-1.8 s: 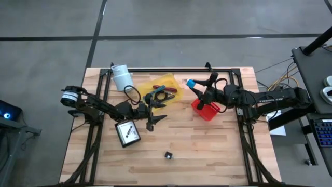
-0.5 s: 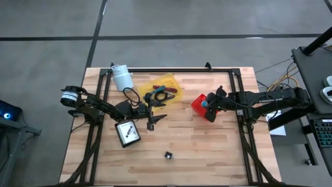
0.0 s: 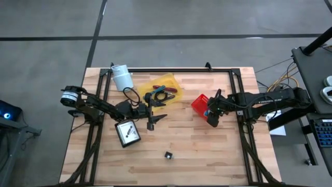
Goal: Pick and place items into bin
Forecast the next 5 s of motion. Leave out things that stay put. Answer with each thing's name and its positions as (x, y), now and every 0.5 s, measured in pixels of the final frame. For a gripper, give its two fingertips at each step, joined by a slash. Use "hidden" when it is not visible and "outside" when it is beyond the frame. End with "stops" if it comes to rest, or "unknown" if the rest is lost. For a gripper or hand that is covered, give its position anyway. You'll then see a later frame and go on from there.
small blue adapter: (207, 113) (210, 114) (200, 107) stops
robot's left gripper: (166, 105)/(167, 113) (166, 105)/(167, 113) (166, 105)/(167, 114) (167, 106)/(168, 115) (171, 127)/(169, 136) (172, 143)/(168, 152) (174, 145)/(171, 156) (173, 149)/(170, 161) stops
robot's right gripper: (207, 116)/(209, 112) (209, 117)/(211, 113) (207, 117)/(210, 112) (194, 117)/(194, 110) (191, 118)/(190, 111) stops

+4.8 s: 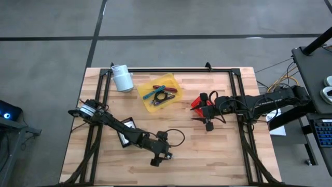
small black adapter: (169, 155) (169, 155) (170, 153) (173, 151) (176, 147) (179, 142) (178, 135) (177, 132) (177, 125) (177, 119) (177, 118)
robot's left gripper: (171, 149)/(168, 160) (171, 150)/(168, 158) (171, 151)/(169, 157) (171, 153)/(169, 157) (176, 146)/(175, 151) (178, 140)/(178, 145) (174, 131)/(174, 137) (174, 129)/(175, 134) (174, 121)/(175, 126) (174, 116)/(176, 120) (175, 114)/(176, 119)
robot's right gripper: (191, 118)/(190, 111) (191, 118)/(190, 111) (191, 118)/(190, 111) (190, 117)/(189, 110) (190, 116)/(189, 109) (190, 115)/(189, 108) (190, 124)/(188, 116) (181, 125)/(178, 118) (179, 124)/(177, 117) stops

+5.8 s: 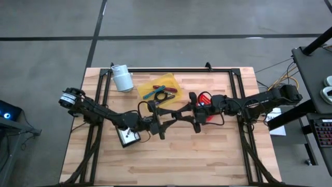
small black adapter: (177, 115) (185, 103) (192, 99) (197, 102) (203, 105) (202, 106) hidden hidden hidden hidden (202, 106)
robot's left gripper: (174, 111)/(176, 118) (168, 109)/(172, 118) (168, 110)/(172, 120) (168, 110)/(172, 120) (168, 109)/(172, 119) (168, 109)/(172, 119) (173, 112)/(175, 122) (168, 109)/(168, 113) (143, 109)/(143, 109) (134, 109)/(134, 109) (132, 110)/(132, 110)
robot's right gripper: (177, 118)/(176, 113) (182, 105)/(182, 100) (193, 98)/(194, 95) (199, 102)/(201, 98) (204, 105)/(207, 102) (203, 109)/(206, 104) (191, 105)/(192, 99) (192, 106)/(193, 101) (192, 106)/(194, 101) (192, 105)/(194, 101) (196, 110)/(196, 106)

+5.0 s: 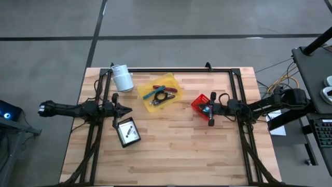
robot's right gripper: (196, 110)/(196, 106) (200, 114)/(200, 111) (207, 113)/(206, 112) (210, 111)/(209, 109) stops

